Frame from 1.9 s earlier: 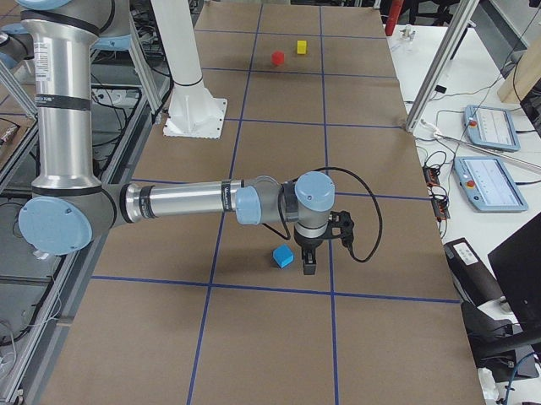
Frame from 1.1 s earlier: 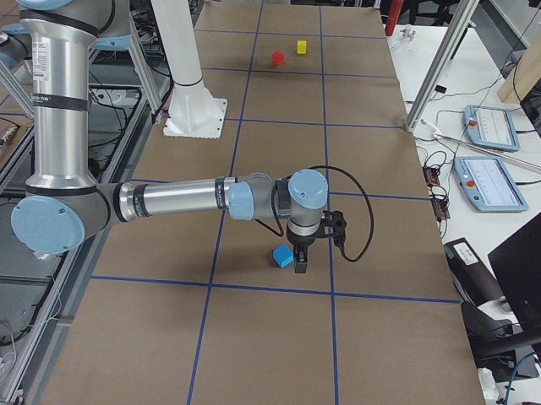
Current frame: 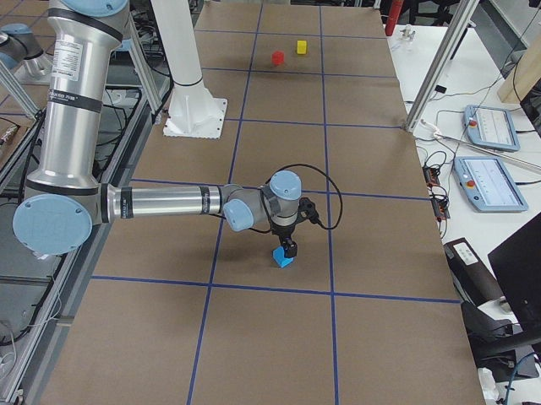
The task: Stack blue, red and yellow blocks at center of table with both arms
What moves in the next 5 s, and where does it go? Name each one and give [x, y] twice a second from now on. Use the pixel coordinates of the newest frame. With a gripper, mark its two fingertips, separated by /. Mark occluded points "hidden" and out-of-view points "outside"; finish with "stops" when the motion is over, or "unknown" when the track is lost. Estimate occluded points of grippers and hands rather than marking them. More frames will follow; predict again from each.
blue block: [283, 256] [283, 256] [283, 256] [288, 241] [294, 221] [298, 191] [299, 141] [300, 129] [301, 119] stops
robot's right gripper: [275, 233]/[287, 255] [276, 240]/[288, 260] [278, 241]/[292, 261] [278, 250]/[288, 264] [285, 240]/[292, 252] [299, 182]/[303, 194] [301, 117]/[301, 126] [304, 111]/[303, 120] [302, 115]/[301, 123] [300, 116]/[300, 124] [301, 108]/[301, 122]

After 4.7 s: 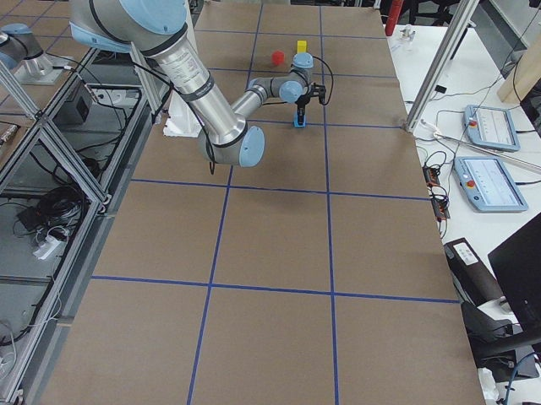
red block: [278, 58] [278, 58] [278, 58] [278, 58] [278, 58] [278, 58] [278, 58] [282, 64] [287, 70] [302, 90] [304, 98]
robot's left gripper: outside outside/[300, 5] [300, 26]/[299, 34] [286, 44]/[281, 51] [282, 50]/[274, 59] [282, 51]/[273, 59] [281, 54]/[273, 61] [276, 58]/[272, 62] [287, 68]/[284, 73] [302, 89]/[299, 95] [307, 100]/[303, 107]
robot's right gripper: [301, 115]/[300, 124] [303, 102]/[302, 117] [304, 115]/[303, 133] [303, 123]/[304, 141] [304, 126]/[305, 144] [304, 128]/[305, 146] [304, 130]/[304, 148] [307, 133]/[307, 151] [312, 162]/[314, 181] [313, 191]/[316, 213] [313, 200]/[316, 222]

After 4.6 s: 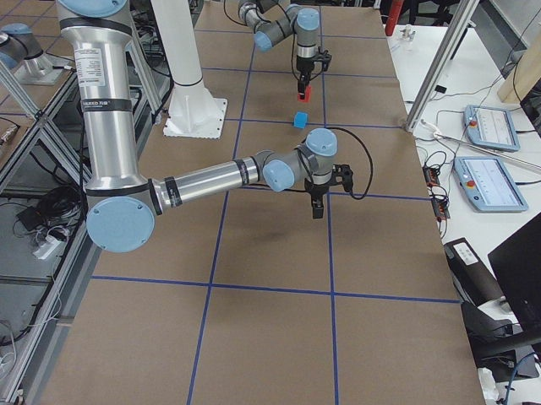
red block: [304, 94] [304, 99] [303, 105] [303, 110] stops
robot's left gripper: [304, 92]/[301, 99] [307, 101]/[303, 108] [303, 107]/[299, 114] stops

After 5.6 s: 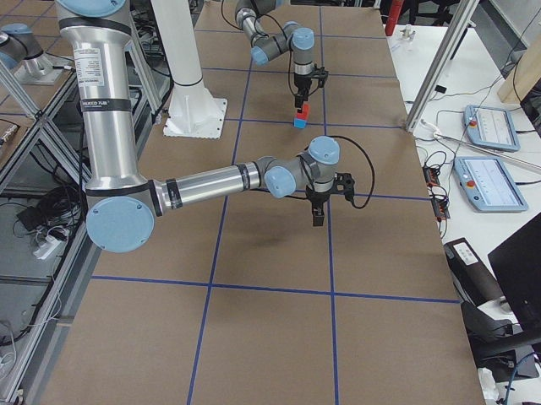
yellow block: hidden hidden hidden [302, 47] [302, 47] [302, 47] [302, 47] [302, 48] [302, 49] [303, 52] [303, 73]
robot's left gripper: [305, 102]/[299, 113] [306, 72]/[300, 82] [307, 39]/[302, 48] [305, 33]/[302, 41] [305, 36]/[304, 44] [305, 37]/[305, 46] [305, 39]/[305, 47] [303, 42]/[304, 50] [300, 47]/[300, 53] [302, 51]/[302, 55] [298, 70]/[298, 75]

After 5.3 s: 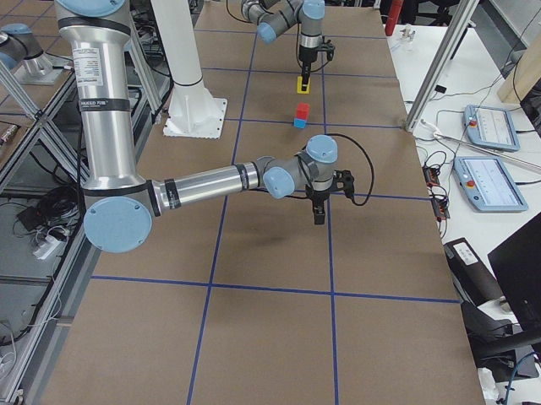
yellow block: [303, 84] [302, 95] [302, 102] stops
robot's left gripper: [303, 84]/[303, 90] [303, 99]/[302, 107] [304, 101]/[302, 108] [305, 102]/[303, 109] [306, 102]/[304, 109] [306, 102]/[304, 109] [305, 102]/[304, 109] [305, 102]/[303, 109] [305, 102]/[303, 109] [305, 102]/[303, 109] [305, 96]/[302, 108]

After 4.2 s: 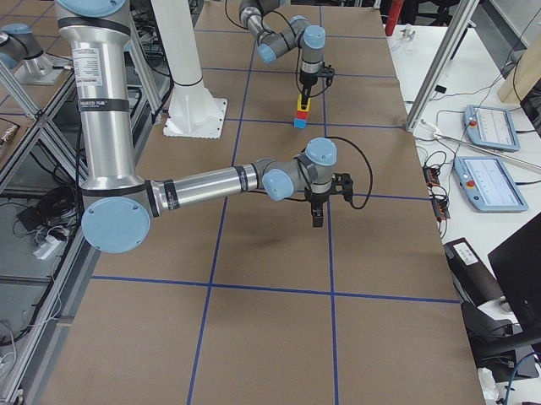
robot's left gripper: [305, 102]/[303, 109] [305, 100]/[303, 110] [303, 91]/[299, 103] [296, 56]/[290, 66] [310, 16]/[303, 25] outside/[312, 1] outside stops
robot's right gripper: [313, 203]/[316, 225] [313, 202]/[316, 224] [313, 202]/[316, 224] [312, 205]/[315, 227] [321, 209]/[322, 233] [322, 217]/[324, 244] [320, 218]/[322, 245] [318, 224]/[320, 251] [314, 231]/[317, 257] stops

